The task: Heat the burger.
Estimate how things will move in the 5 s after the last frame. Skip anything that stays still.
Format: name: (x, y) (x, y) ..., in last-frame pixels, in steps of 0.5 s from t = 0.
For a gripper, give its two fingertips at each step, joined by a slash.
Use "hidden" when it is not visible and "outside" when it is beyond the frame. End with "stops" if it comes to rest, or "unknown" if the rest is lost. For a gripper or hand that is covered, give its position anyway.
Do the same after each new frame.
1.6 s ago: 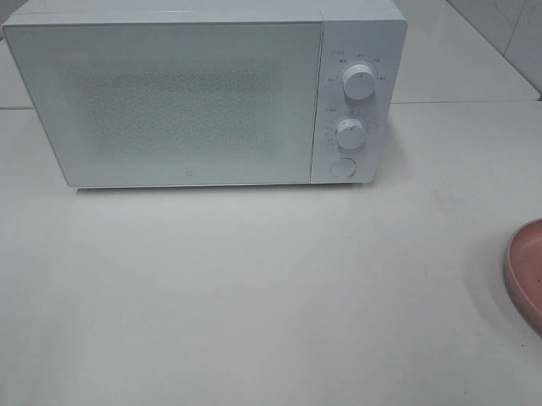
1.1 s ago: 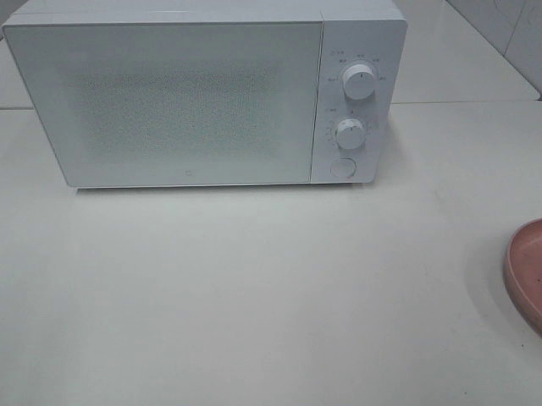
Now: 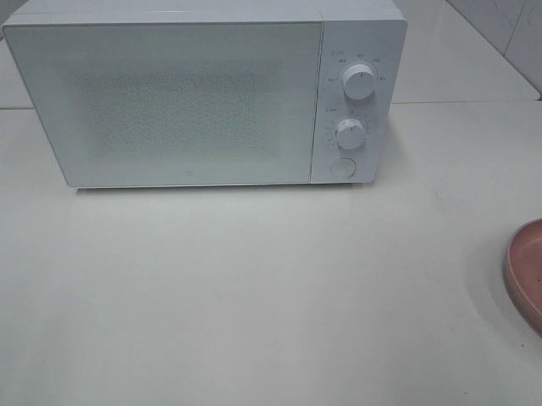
black robot gripper: outside outside outside outside outside (416, 144)/(421, 139) (394, 149)/(399, 145) (372, 155)/(377, 150) (357, 159)/(362, 157) (374, 160)/(377, 166) (369, 175)/(370, 181)

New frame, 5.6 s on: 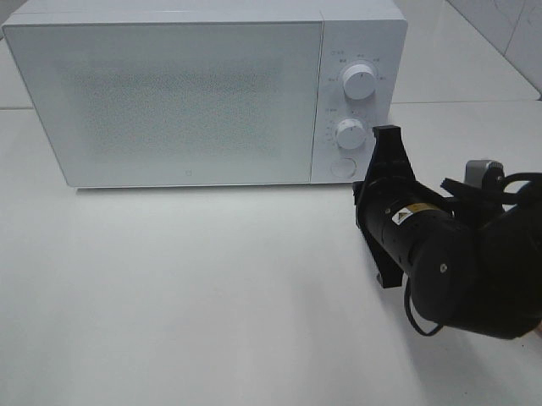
white microwave door: (175, 105) (175, 105) (175, 105) (175, 105) (175, 105) (175, 105) (175, 105) (175, 105) (157, 141) (128, 165) (99, 183)
black robot gripper: (356, 184)/(357, 190) (352, 173)/(353, 179) (348, 169)/(349, 175) (345, 164)/(345, 170) (343, 164)/(343, 170) (342, 165)/(342, 171) (341, 165)/(341, 171) (340, 164)/(340, 170) (340, 163)/(340, 169) (335, 161)/(336, 167) (330, 158)/(331, 164)

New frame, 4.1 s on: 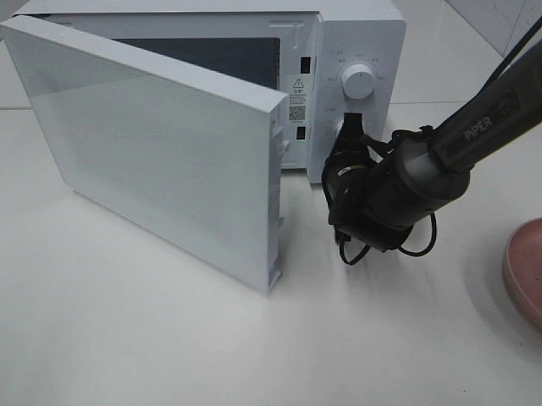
white microwave door: (152, 151) (122, 169) (93, 187) (63, 205) stops
black robot gripper: (340, 163)/(340, 169) (334, 160)/(335, 166) (329, 157)/(330, 164) (324, 154)/(325, 161) (332, 192)/(336, 191) (363, 220)/(374, 213) (425, 235)/(453, 224) (487, 249)/(532, 235) (483, 278)/(530, 262) (477, 291)/(527, 274) (475, 307)/(528, 286)

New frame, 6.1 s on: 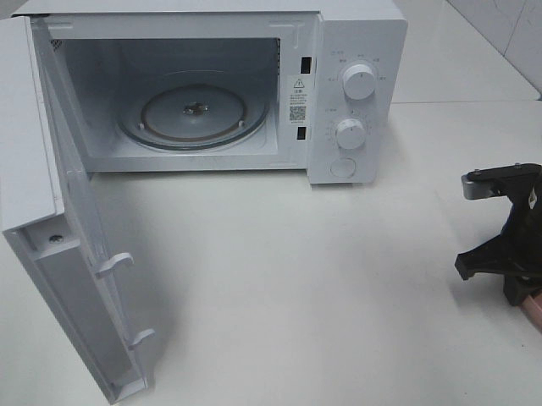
pink plate: (540, 281) (540, 276) (540, 271) (540, 265) (540, 264) (540, 261) (535, 261) (505, 255) (477, 242) (430, 225) (382, 215)
burger: hidden hidden hidden hidden hidden hidden (540, 230) (520, 223) (485, 206) (429, 190) (375, 179)
black robot gripper: (513, 304)/(524, 295) (524, 304)/(534, 295) (534, 301)/(540, 294) (540, 297)/(540, 289) (540, 300)/(540, 291) (537, 294)/(540, 284) (511, 294)/(516, 283) (487, 293)/(491, 282) (467, 287)/(471, 275) (433, 275)/(436, 263) (399, 268)/(401, 256)

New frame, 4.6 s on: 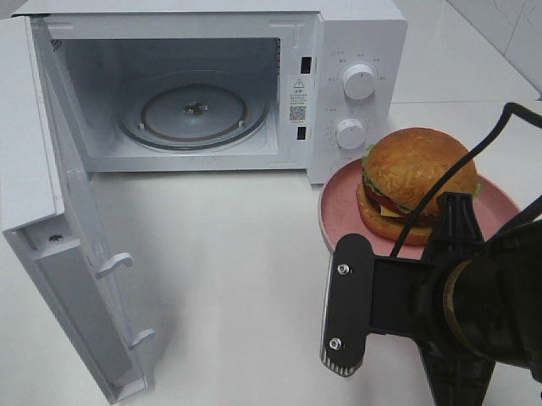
pink plate: (421, 222) (373, 217) (329, 228) (324, 244) (295, 228) (284, 210) (273, 191) (246, 173) (218, 158) (201, 144) (192, 132)
burger: (418, 187) (363, 180) (307, 189) (301, 207) (277, 191) (271, 169) (262, 154) (235, 137) (212, 124) (196, 112) (189, 101)
black robot gripper: (426, 272)/(429, 261) (394, 270)/(395, 258) (367, 279)/(367, 267) (368, 288)/(368, 276) (351, 267)/(351, 255) (348, 249)/(348, 237) (334, 228)/(334, 216) (300, 206)/(300, 195) (266, 188)/(266, 178) (240, 170)/(240, 160) (224, 156)/(224, 146)

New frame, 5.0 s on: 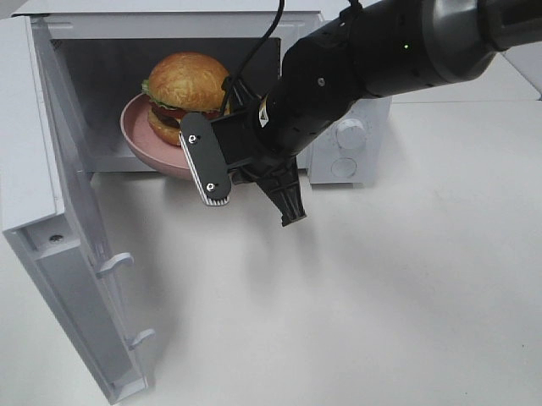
pink plate: (192, 132) (192, 122) (191, 113) (189, 109) (196, 112) (201, 113) stops
burger: (189, 101) (189, 91) (188, 83) (185, 80) (191, 84) (195, 86) stops
black robot gripper: (224, 156)/(224, 146) (218, 146)/(218, 137) (211, 138)/(211, 129) (208, 136)/(208, 126) (214, 139)/(214, 128) (221, 145)/(218, 121) (226, 154)/(221, 101) (233, 163)/(227, 86) (246, 178)/(242, 85) (267, 189)/(278, 89) (275, 189)/(300, 90)

